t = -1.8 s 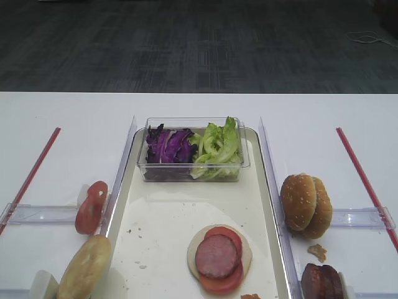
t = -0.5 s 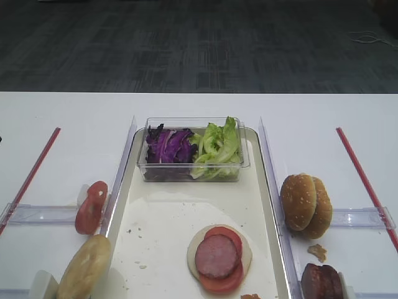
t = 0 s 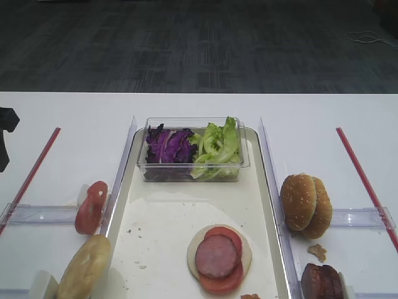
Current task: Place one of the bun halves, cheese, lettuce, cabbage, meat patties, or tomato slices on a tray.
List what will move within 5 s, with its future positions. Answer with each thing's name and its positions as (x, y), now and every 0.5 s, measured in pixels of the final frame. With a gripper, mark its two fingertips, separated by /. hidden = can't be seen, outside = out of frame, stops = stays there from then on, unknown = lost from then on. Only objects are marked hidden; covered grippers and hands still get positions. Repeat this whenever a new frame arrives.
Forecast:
robot's left gripper: outside outside/(12, 146) outside/(28, 134) (11, 130)/(38, 130) (18, 127)/(44, 127) (26, 128)/(52, 127) (59, 126)/(84, 127) (110, 115)/(133, 117) (151, 115)/(172, 118) (157, 131)/(177, 134) (158, 137)/(178, 140)

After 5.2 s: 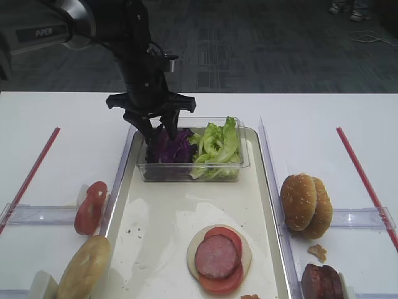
purple cabbage strip: (161, 146) (161, 146) (162, 147) (162, 148) (161, 148) (160, 145) (160, 143) (159, 141) (155, 126) (148, 131) (147, 149)
robot's left gripper: (154, 136)/(173, 137) (157, 140)/(173, 141) (157, 143)/(173, 144) (158, 144)/(170, 145) (159, 144)/(167, 145) (162, 144)/(164, 145) (163, 144)/(163, 144) (165, 132)/(166, 132) (163, 111)/(163, 111) (154, 115)/(155, 115) (154, 136)/(154, 136)

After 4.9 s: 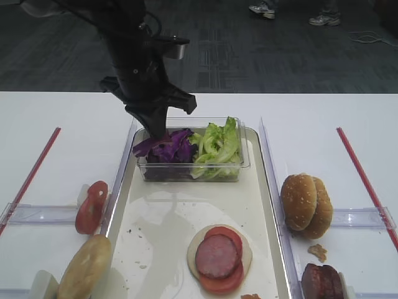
purple cabbage strip: (151, 144) (135, 166) (119, 188) (135, 207) (164, 216) (194, 233) (205, 244) (214, 250) (217, 253) (217, 257) (219, 259)
robot's left gripper: (159, 133)/(159, 133) (132, 151)/(132, 151) (121, 176)/(122, 177) (145, 196)/(145, 196) (178, 202)/(178, 203) (207, 225)/(207, 225) (224, 236)/(224, 236) (224, 244)/(224, 244) (226, 249)/(226, 249) (226, 251)/(226, 251) (223, 247)/(228, 257)

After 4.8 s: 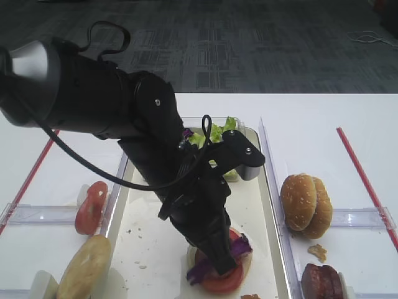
robot's left gripper: (225, 250)/(226, 253) (222, 248)/(228, 259) (212, 210)/(234, 225) (190, 177)/(222, 193) (147, 160)/(180, 168) (100, 141)/(132, 147) (37, 128)/(71, 131) outside/(36, 126) outside/(27, 138) outside/(4, 164) outside

